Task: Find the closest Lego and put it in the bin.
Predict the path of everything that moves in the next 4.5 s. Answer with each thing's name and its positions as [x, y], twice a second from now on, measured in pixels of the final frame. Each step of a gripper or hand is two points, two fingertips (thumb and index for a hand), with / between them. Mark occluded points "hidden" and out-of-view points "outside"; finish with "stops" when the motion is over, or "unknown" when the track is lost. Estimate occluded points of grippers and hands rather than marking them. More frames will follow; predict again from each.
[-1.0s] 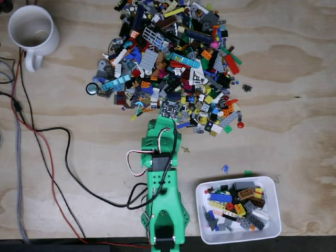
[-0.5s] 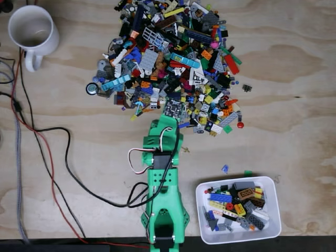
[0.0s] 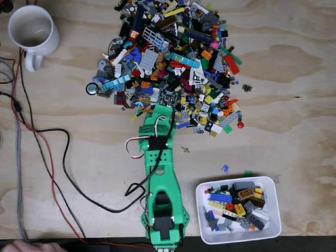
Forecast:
white Lego piece: [155, 95] hidden hidden hidden hidden hidden hidden hidden hidden [262, 196]
human hand: outside [16, 250]/[3, 233] [21, 246]/[8, 229] [27, 241]/[13, 225] [26, 241]/[12, 226] [12, 251]/[0, 238] outside outside outside outside
gripper: [159, 118]/[156, 124] [152, 108]/[149, 114] [155, 106]/[152, 114] [156, 103]/[153, 110] [158, 101]/[156, 105] [157, 102]/[155, 106] [200, 126]/[197, 129] [237, 190]/[232, 191] [254, 191]/[244, 191] [224, 127]/[217, 132]

